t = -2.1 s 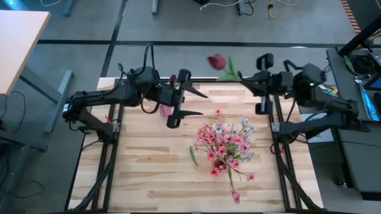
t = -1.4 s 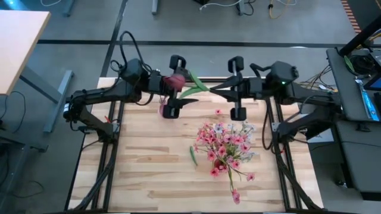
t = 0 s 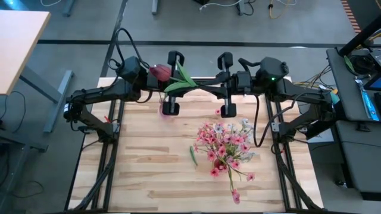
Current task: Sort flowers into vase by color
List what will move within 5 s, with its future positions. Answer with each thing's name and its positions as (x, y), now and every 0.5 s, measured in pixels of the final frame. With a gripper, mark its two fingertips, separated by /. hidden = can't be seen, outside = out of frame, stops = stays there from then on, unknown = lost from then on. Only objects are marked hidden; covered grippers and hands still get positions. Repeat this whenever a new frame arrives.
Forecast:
dark red tulip with green leaves: (177, 80) (173, 75) (166, 73) (154, 76) (152, 75) (154, 75) (156, 75) (156, 75) (157, 76) (159, 81) (161, 87)
robot's left gripper: (200, 83)/(200, 83) (198, 80)/(198, 81) (169, 76)/(169, 76) (155, 83)/(155, 84) (155, 82)/(155, 82) (158, 81)/(158, 81) (161, 82)/(161, 82) (161, 82)/(161, 82) (160, 83)/(160, 83) (157, 83)/(161, 87) (144, 88)/(149, 97)
robot's right gripper: (200, 88)/(200, 87) (204, 85)/(204, 73) (217, 78)/(220, 61) (212, 81)/(214, 64) (211, 81)/(214, 64) (211, 82)/(214, 66) (211, 82)/(214, 66) (211, 82)/(214, 66) (210, 84)/(213, 67) (211, 84)/(213, 67) (219, 92)/(220, 75)

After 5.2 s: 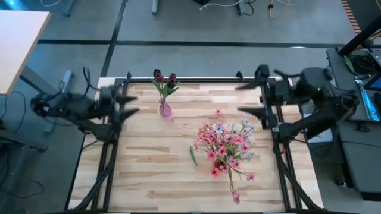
robot's left gripper: (139, 98)/(142, 107) (123, 147)/(121, 161) (137, 144)/(137, 153) (142, 133)/(143, 134) (147, 119)/(147, 119) (152, 119)/(152, 119) (150, 113)/(150, 113) (151, 114)/(151, 114) stops
robot's right gripper: (235, 106)/(233, 89) (254, 135)/(250, 119) (267, 156)/(257, 144) (263, 156)/(255, 145) (255, 146)/(251, 134) (248, 144)/(245, 133) (247, 142)/(245, 131) (251, 133)/(251, 122) (239, 120)/(241, 112) (239, 124)/(240, 115) (239, 123)/(240, 115)

